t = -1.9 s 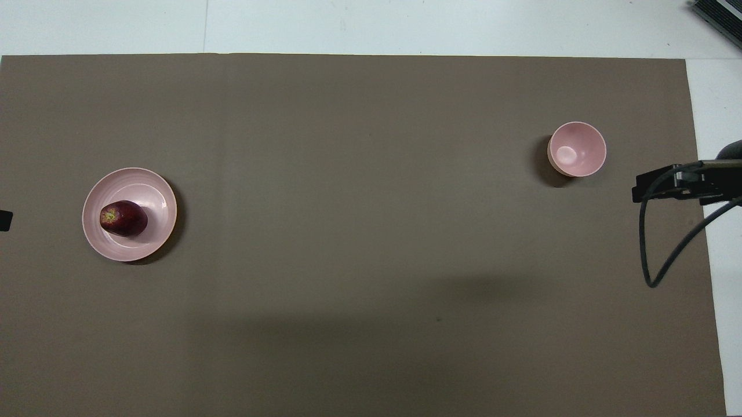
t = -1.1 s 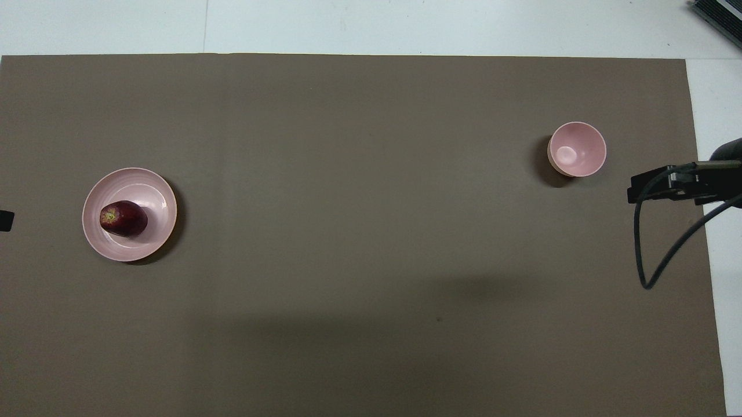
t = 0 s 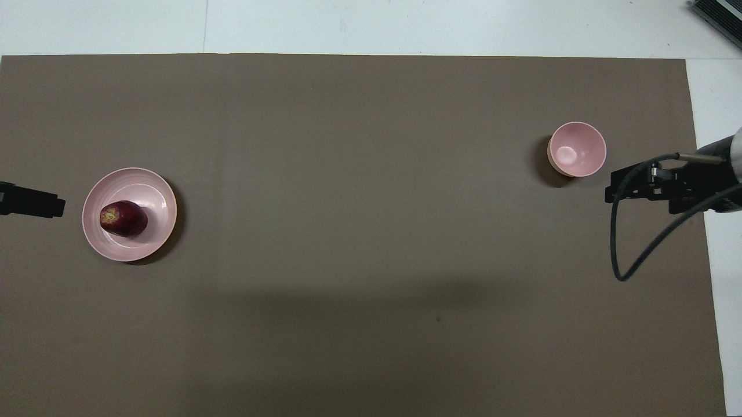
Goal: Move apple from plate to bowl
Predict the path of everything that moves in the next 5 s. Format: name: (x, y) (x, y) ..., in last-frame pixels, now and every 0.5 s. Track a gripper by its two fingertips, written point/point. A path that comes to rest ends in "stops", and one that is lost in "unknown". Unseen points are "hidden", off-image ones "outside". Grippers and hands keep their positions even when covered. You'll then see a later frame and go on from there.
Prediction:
dark red apple: (123, 218) (123, 218) (123, 218) (123, 218) (122, 218) (120, 219) (116, 214) (120, 199) (159, 187) (214, 179) (250, 171)
robot's left gripper: (54, 207)/outside (110, 200)/(54, 191) (113, 207)/(62, 200) (129, 210)/(83, 205) (135, 219)/(92, 215) (135, 222)/(98, 221) (133, 221)/(96, 220) (129, 199)/(92, 200) (170, 188)/(140, 195) (226, 176)/(206, 190) (248, 161)/(241, 180)
robot's right gripper: (670, 205)/(610, 195) (610, 223)/(559, 192) (539, 226)/(506, 172) (480, 210)/(464, 145) (430, 192)/(426, 125) (371, 197)/(373, 131) (354, 201)/(357, 135) (354, 201)/(357, 135) (352, 204)/(355, 138) (350, 216)/(350, 154) (358, 223)/(355, 166)

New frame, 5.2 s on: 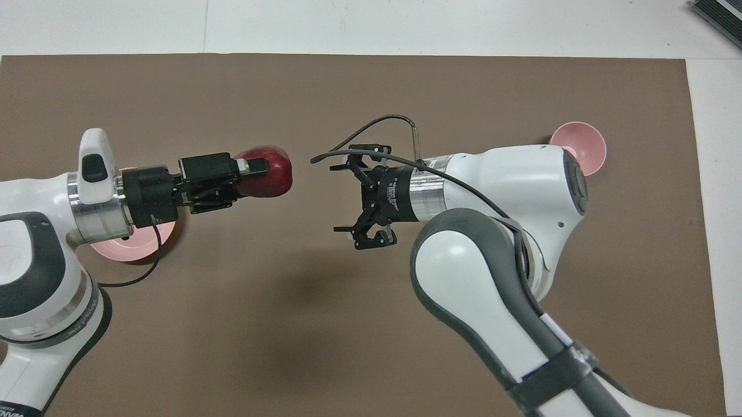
dark red apple: (263, 171) (287, 180) (297, 190) (297, 191) (297, 191) (303, 188) (343, 173) (413, 160) (483, 156) (548, 146) (575, 145)
robot's left gripper: (264, 164)/(259, 183) (289, 173)/(281, 191) (299, 184)/(289, 200) (302, 185)/(291, 202) (302, 185)/(291, 202) (308, 194)/(290, 209) (291, 211)/(258, 215) (215, 220)/(171, 212) (140, 191)/(85, 178) (51, 194)/outside (51, 184)/outside
robot's right gripper: (338, 226)/(333, 171) (312, 218)/(306, 163) (301, 221)/(297, 163) (294, 216)/(292, 169) (294, 215)/(292, 169) (297, 213)/(294, 166) (341, 193)/(335, 149) (415, 169)/(400, 133) (495, 158)/(469, 133) (570, 142)/(535, 131) (599, 134)/(562, 132)

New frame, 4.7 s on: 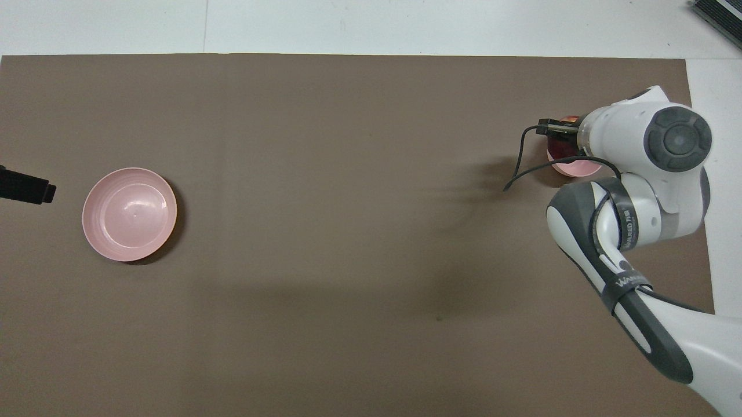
robot's left gripper: (44, 192)/outside (47, 182)/outside (30, 184)/outside (30, 184)/outside (28, 184)/outside (27, 185)/outside (27, 185)/outside (27, 185)/outside (27, 185)/outside (28, 185)/outside (30, 191)/outside
robot's right gripper: (585, 135)/(548, 128) (598, 140)/(562, 138) (605, 143)/(567, 144) (605, 141)/(565, 142) (614, 138)/(567, 139) (602, 147)/(554, 142) (617, 159)/(566, 155) (671, 195)/(610, 190) (707, 215)/(643, 206) (702, 220)/(637, 213) (712, 214)/(646, 207)

